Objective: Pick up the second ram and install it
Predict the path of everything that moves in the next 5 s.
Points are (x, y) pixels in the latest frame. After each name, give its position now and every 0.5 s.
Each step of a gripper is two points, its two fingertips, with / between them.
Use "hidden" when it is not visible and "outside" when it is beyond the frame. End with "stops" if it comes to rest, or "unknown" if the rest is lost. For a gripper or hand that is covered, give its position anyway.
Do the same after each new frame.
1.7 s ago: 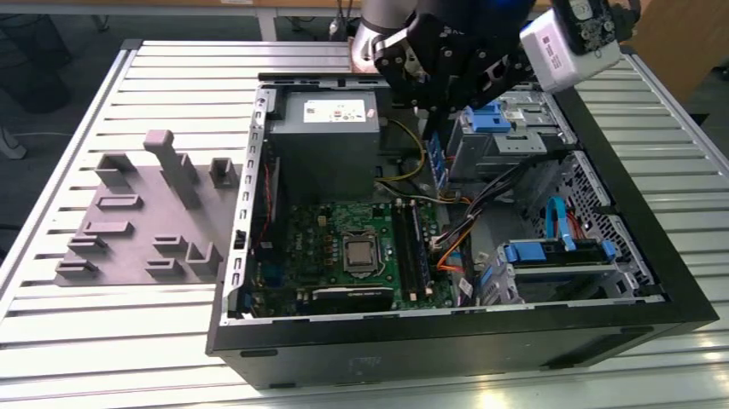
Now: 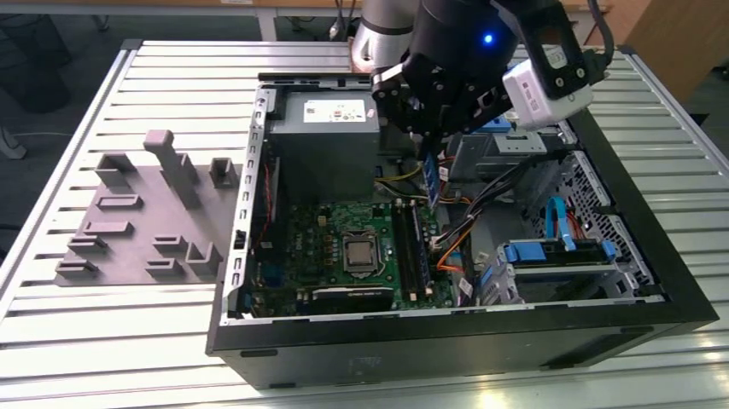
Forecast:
blue RAM stick: (432, 181) (430, 186) (427, 193) (426, 197) (425, 200) (425, 200) (425, 200) (425, 200) (425, 202) stops
gripper: (423, 157)/(420, 156) (422, 162)/(418, 162) (420, 168)/(417, 168) (419, 173)/(415, 173) (418, 175)/(415, 175) stops

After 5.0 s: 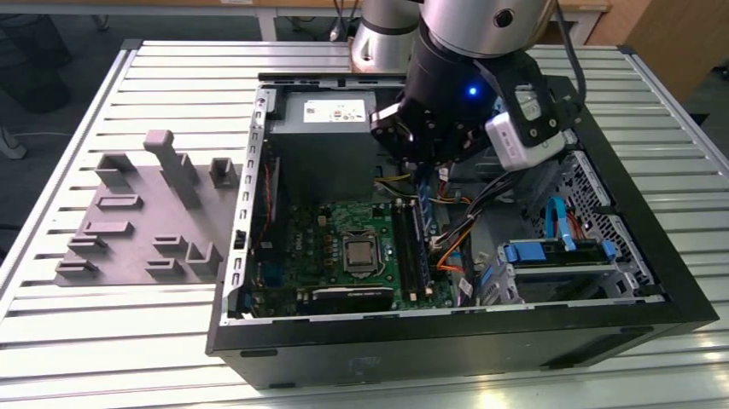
blue RAM stick: (425, 207) (424, 210) (423, 214) (422, 217) (420, 221) (419, 224) (418, 226) (417, 229) (416, 232) stops
gripper: (418, 180)/(415, 180) (417, 183)/(414, 183) (417, 187)/(413, 187) (416, 191)/(413, 191) (415, 195)/(412, 195) (414, 197)/(411, 197) (413, 200)/(410, 200) (413, 203)/(410, 203) (412, 206)/(409, 206) stops

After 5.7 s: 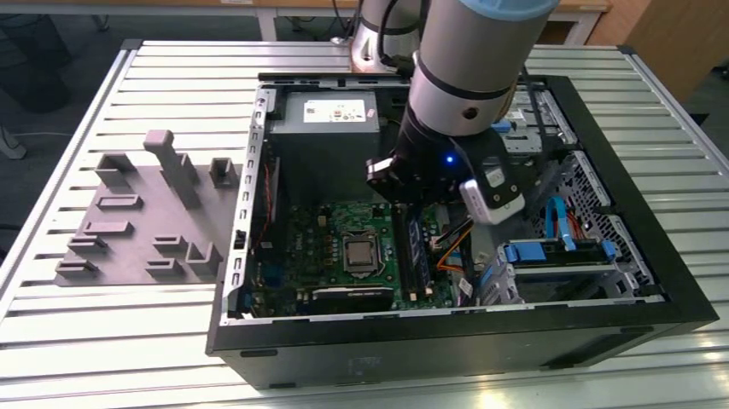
blue RAM stick: (415, 240) (414, 242) (413, 244) (412, 247) (411, 249) (411, 249) (411, 250) (411, 250) stops
gripper: (410, 215)/(407, 215) (409, 218)/(406, 218) (408, 220)/(405, 220) (408, 222)/(405, 222) (407, 225)/(404, 225) (407, 225)/(404, 225) (407, 225)/(404, 225) (407, 227)/(404, 227) (407, 228)/(404, 228) stops

